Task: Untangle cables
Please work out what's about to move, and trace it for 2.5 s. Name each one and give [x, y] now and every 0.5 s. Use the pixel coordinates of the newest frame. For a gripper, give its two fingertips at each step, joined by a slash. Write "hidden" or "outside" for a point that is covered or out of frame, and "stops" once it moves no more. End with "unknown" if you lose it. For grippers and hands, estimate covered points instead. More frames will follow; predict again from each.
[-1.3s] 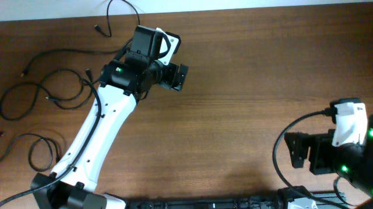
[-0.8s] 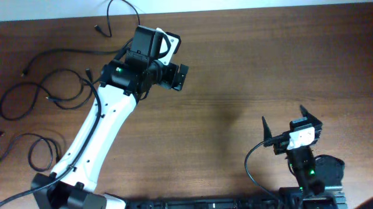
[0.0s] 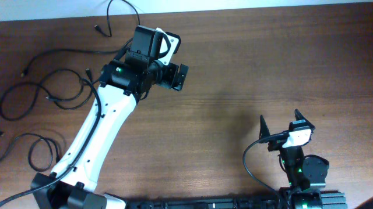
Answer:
robot's left gripper: [160, 62]/[188, 72] [160, 62]/[188, 72] [110, 95]/[142, 98] [106, 123]/[137, 125] [104, 122]/[134, 121] [103, 121]/[133, 121]

